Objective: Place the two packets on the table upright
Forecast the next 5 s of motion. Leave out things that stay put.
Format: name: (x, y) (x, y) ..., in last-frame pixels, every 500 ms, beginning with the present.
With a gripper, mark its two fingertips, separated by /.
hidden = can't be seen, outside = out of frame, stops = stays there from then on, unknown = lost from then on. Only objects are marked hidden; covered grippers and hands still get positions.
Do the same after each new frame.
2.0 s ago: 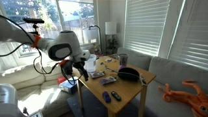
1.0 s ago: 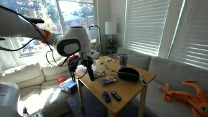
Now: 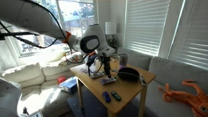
purple food pouch: (108, 80) (108, 80) (108, 80) (108, 80) (108, 80) (108, 80) (108, 79) (107, 77) (107, 76) stops
gripper: (110, 77)/(110, 70) (112, 78)/(111, 71) (118, 79)/(113, 72) (119, 81)/(114, 74) (120, 80)/(115, 74) (119, 81)/(114, 76) (117, 79)/(116, 78) (117, 78)/(115, 77) (115, 70)/(113, 69) (112, 67)/(110, 66) (112, 67)/(110, 66)

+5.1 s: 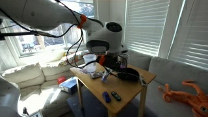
purple food pouch: (106, 75) (109, 75) (111, 74) (112, 74) hidden hidden hidden (112, 72) stops
gripper: (112, 67)/(110, 66) (113, 67)/(111, 66) (114, 64)/(112, 63) (114, 65)/(112, 65) (113, 63)/(111, 63) (113, 65)/(110, 65) (116, 64)/(107, 64) (123, 58)/(111, 58) (123, 56)/(110, 56) (119, 59)/(108, 56) (111, 65)/(101, 60)

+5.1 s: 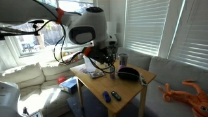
gripper: (109, 66)/(99, 61) (103, 71)/(94, 65) (103, 75)/(95, 69) (102, 76)/(96, 70) (102, 78)/(95, 73) (103, 81)/(96, 76) (101, 84)/(93, 78) (107, 77)/(98, 72) (104, 75)/(96, 71) (104, 79)/(96, 74) (103, 78)/(99, 75)

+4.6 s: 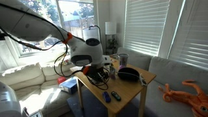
gripper: (104, 79)/(96, 74) (103, 78)/(99, 75) (102, 75)/(101, 75) (101, 76)/(100, 75) (98, 71)/(97, 71) (98, 70)/(97, 70) (95, 69)/(94, 68) (91, 67)/(91, 67) (89, 67)/(89, 67) (89, 67)/(89, 67) (87, 67)/(86, 67)

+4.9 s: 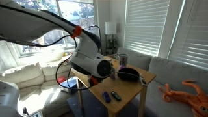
gripper: (87, 67)/(86, 67) (86, 67)/(86, 67) (87, 67)/(86, 68) (86, 67)/(85, 67) (87, 67)/(86, 67) (87, 67)/(86, 68) (89, 67)/(84, 69) (88, 68)/(86, 69) (91, 65)/(83, 68) (87, 64)/(77, 67) (85, 64)/(75, 66)

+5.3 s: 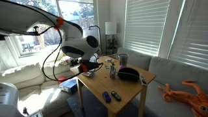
gripper: (83, 64)/(73, 67) (83, 67)/(73, 69) (85, 69)/(76, 72) (84, 70)/(79, 71) (86, 70)/(78, 72) (86, 69)/(77, 72) (87, 69)/(78, 71) (85, 70)/(81, 71) (85, 69)/(83, 70) (85, 65)/(83, 66) (81, 61)/(79, 62)

